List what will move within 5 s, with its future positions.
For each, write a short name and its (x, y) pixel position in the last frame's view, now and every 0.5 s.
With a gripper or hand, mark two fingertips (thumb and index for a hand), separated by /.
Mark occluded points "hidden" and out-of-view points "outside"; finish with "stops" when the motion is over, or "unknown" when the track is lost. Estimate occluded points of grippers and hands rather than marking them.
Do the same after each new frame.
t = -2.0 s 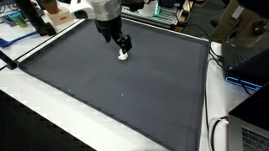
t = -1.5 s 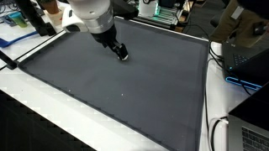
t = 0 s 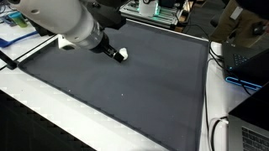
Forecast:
human hand: outside outside outside outside outside (253, 26)/(251, 32) outside outside (257, 24)/(255, 31) (221, 14)/(217, 22) (161, 10)/(160, 16)
gripper: (105, 49)/(120, 59) (100, 48)/(111, 59) (100, 50)/(109, 62) (99, 47)/(109, 58) (95, 34)/(110, 44) (107, 19)/(122, 28) (107, 17)/(122, 27) (121, 12)/(136, 19) outside outside outside

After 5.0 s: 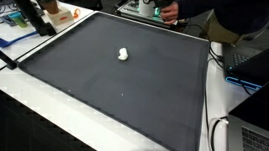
teal scoop with black grip: hidden hidden hidden hidden (162, 9) (153, 11) (136, 12) (128, 16) (120, 22) (120, 32) (122, 35)
human hand: (161, 10)/(160, 16) (157, 4)/(157, 9) (158, 3)/(157, 8) (188, 4)/(187, 9) (235, 9)/(235, 13) (250, 13)/(250, 17) outside (262, 21)/(263, 24) (262, 21)/(264, 24) outside outside
gripper: outside outside outside outside outside outside outside outside (114, 11)/(125, 14) (112, 20)/(123, 22) (115, 26)/(126, 28)

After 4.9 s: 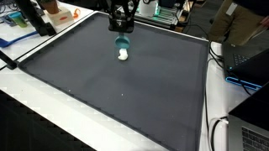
teal scoop with black grip: (122, 34) (123, 38) (123, 41) (125, 39) (131, 32) (137, 24) (145, 17) (153, 11) hidden hidden hidden
human hand: outside (261, 21)/(264, 25) (264, 21)/(266, 24) (263, 22)/(266, 25) outside outside outside (160, 1)/(152, 10) (181, 8)/(176, 17) (234, 11)/(231, 19) outside
gripper: (115, 25)/(125, 26) (116, 30)/(127, 31) (116, 33)/(126, 35) (115, 35)/(126, 36) (113, 36)/(123, 38) (113, 19)/(124, 21) outside outside outside outside outside

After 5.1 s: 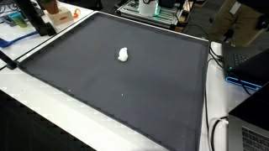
gripper: outside (129, 10)/(149, 15) (128, 16)/(146, 21) (122, 30)/(137, 34) (117, 33)/(132, 37) (115, 33)/(130, 37) (117, 34)/(132, 38) (121, 36)/(137, 40) (119, 37)/(135, 40) (119, 37)/(136, 42) (121, 39)/(137, 44)

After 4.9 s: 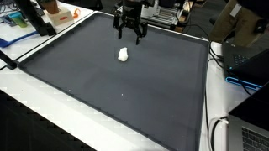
gripper: (121, 39)/(137, 44) (119, 39)/(136, 45) (118, 38)/(135, 45) (114, 34)/(132, 42) (113, 38)/(130, 46) (111, 39)/(129, 48) (107, 39)/(125, 48) (106, 44)/(124, 53) (106, 45)/(124, 54) (106, 46)/(123, 55) (105, 49)/(123, 58)

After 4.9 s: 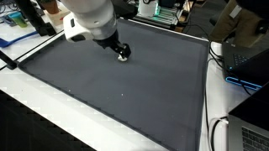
gripper: (105, 47)/(123, 56) (106, 48)/(122, 56) (108, 48)/(124, 56) (109, 51)/(124, 59) (111, 51)/(126, 59) (113, 52)/(128, 59) (113, 49)/(129, 57) (118, 43)/(140, 46) (125, 51)/(147, 45) (127, 54)/(145, 46) (126, 47)/(145, 40)

